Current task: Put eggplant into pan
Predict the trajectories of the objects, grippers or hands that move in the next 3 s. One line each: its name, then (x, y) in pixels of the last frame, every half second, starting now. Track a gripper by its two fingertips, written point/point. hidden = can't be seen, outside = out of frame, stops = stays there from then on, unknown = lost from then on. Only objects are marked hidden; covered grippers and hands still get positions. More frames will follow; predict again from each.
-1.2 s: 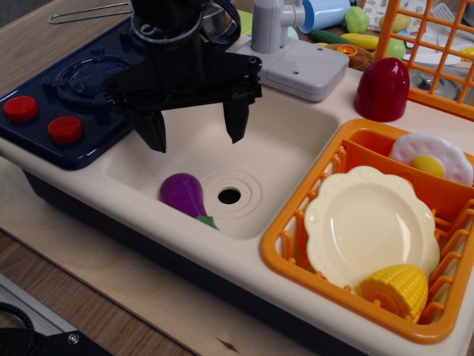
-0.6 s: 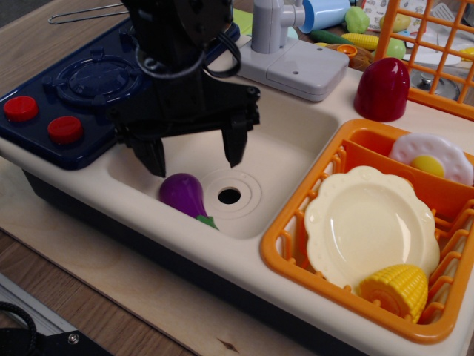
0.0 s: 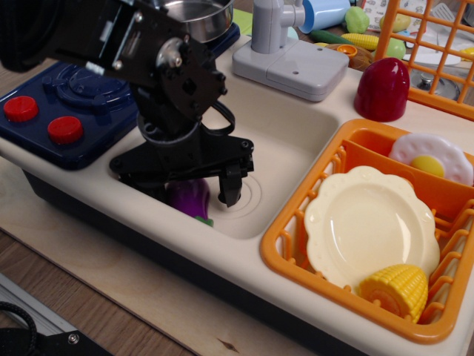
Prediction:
purple toy eggplant: (192, 202) (209, 192) (198, 175) (176, 127) hidden hidden hidden
black robot gripper: (163, 213)/(230, 205) (185, 192)/(233, 185) (167, 179)/(221, 174) (141, 128)/(201, 125) outside outside outside

